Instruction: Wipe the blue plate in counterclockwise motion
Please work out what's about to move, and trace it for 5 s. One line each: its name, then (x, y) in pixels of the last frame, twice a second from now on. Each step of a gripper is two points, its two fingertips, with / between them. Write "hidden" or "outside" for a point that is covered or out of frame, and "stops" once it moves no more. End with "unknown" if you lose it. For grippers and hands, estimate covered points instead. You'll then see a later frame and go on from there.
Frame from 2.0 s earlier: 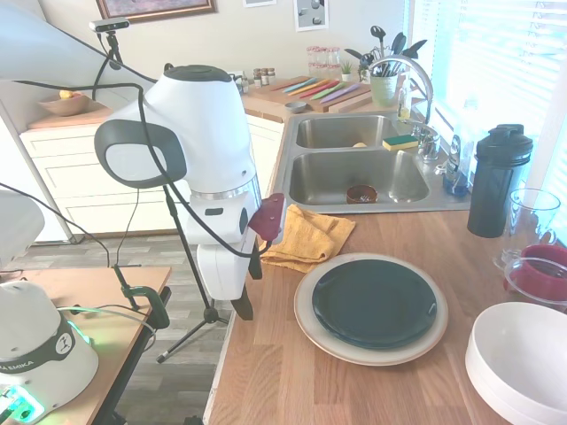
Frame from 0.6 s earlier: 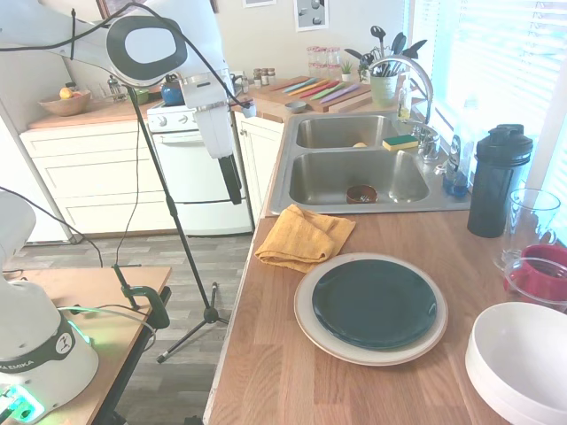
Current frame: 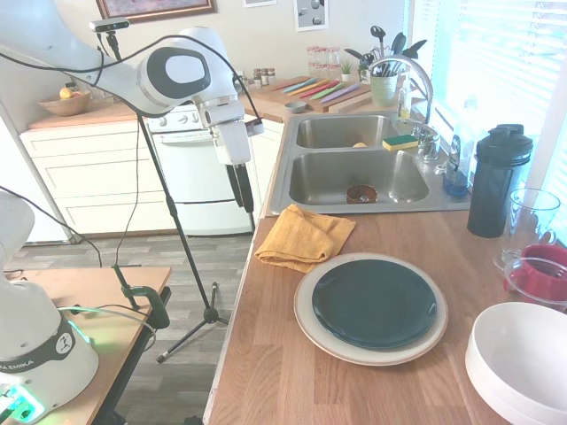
yellow cloth: (304, 238) (304, 238) (304, 238) (314, 239) (325, 241) (326, 241) (325, 240) (315, 240) (292, 233) (308, 238) (338, 271)
gripper: (251, 206)/(245, 201) (263, 220)/(251, 218) (279, 230)/(266, 230) (302, 234)/(292, 235) (314, 236)/(303, 236) (310, 237)/(303, 236) (312, 241)/(309, 240) (300, 241)/(300, 240) (281, 213)/(281, 212) (298, 216)/(298, 214) (334, 255)/(334, 253)

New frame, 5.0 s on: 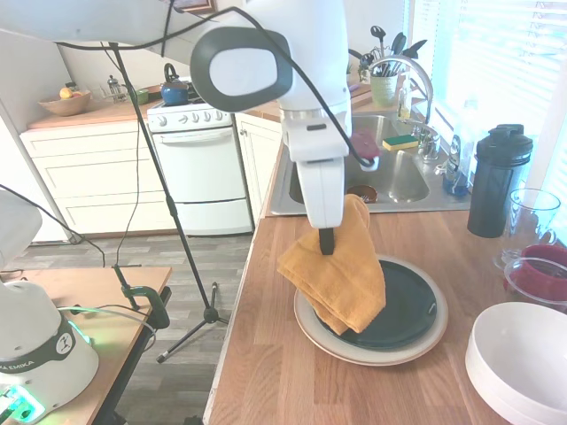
yellow cloth: (337, 267) (351, 300) (364, 301) (383, 299) (377, 281) (352, 274) (353, 293) (359, 292) (363, 273) (342, 269) (346, 283)
gripper: (331, 251)/(331, 249) (341, 282)/(340, 280) (352, 303)/(351, 301) (375, 304)/(374, 301) (369, 269)/(369, 268) (334, 270)/(334, 268) (326, 296)/(327, 295) (358, 296)/(358, 294) (355, 258)/(355, 256) (327, 264)/(327, 263) (326, 301)/(326, 299)

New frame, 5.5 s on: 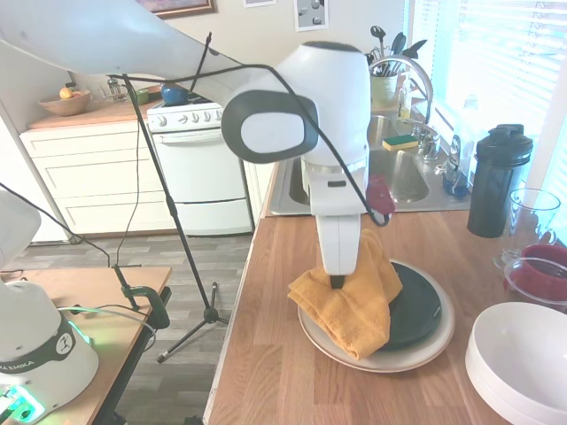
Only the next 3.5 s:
yellow cloth: (351, 296) (342, 217) (343, 166) (373, 169) (398, 206) (398, 224) (393, 229) (386, 230)
gripper: (339, 277)/(338, 275) (336, 193)/(336, 192) (342, 144)/(341, 143) (370, 146)/(370, 146) (396, 184)/(395, 184) (394, 211)/(394, 210) (389, 222)/(389, 220) (377, 225)/(376, 223)

